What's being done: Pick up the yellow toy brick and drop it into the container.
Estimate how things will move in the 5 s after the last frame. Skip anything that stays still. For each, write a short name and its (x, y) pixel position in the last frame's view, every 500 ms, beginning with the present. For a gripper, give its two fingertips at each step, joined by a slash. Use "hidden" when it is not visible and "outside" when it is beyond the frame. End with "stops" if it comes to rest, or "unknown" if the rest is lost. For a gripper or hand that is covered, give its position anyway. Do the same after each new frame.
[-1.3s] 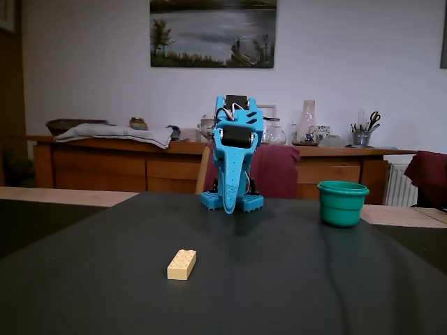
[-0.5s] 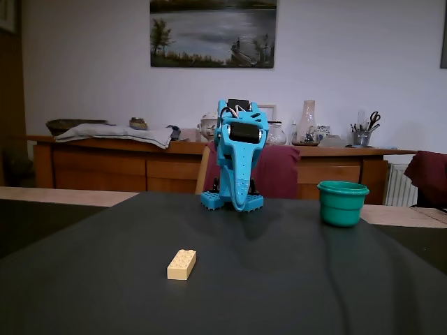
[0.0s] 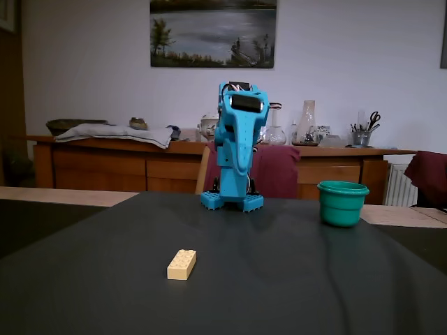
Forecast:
yellow toy brick: (182, 265) (182, 265) (182, 265) (182, 265) (182, 265) (182, 265) (182, 265) (182, 265) (182, 265) (209, 231) (244, 190)
gripper: (245, 168)/(245, 168) (247, 166)/(247, 166) (220, 194)/(220, 194) (124, 200)/(124, 200) (154, 232)/(155, 233) (156, 239)/(192, 245) (161, 247)/(197, 253) (174, 251)/(211, 256) (167, 272)/(205, 278) (166, 272)/(179, 274) (167, 267)/(176, 269)

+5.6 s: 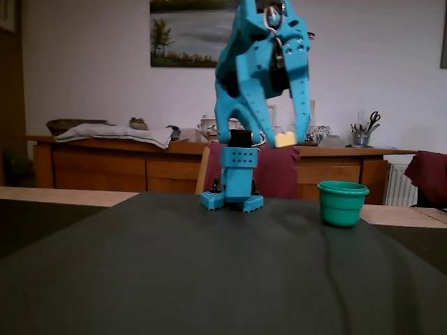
yellow toy brick: (285, 140) (313, 145) (334, 144) (337, 149) (341, 150) (344, 149) hidden hidden hidden hidden hidden
gripper: (283, 146)/(292, 143) (315, 149)/(321, 148) (329, 148)/(335, 146) (335, 153)/(340, 151) (335, 154)/(341, 152) (340, 152)/(345, 150) (340, 152)/(347, 150) (340, 152)/(348, 150) (331, 97)/(331, 96) (221, 3)/(221, 3) (205, 79)/(205, 79)

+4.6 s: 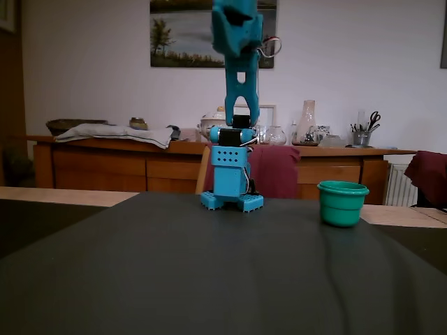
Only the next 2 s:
gripper: (217, 5)/(217, 5) (202, 105)/(202, 105) (203, 173)/(203, 173) (219, 201)/(219, 201) (219, 201)/(219, 201)

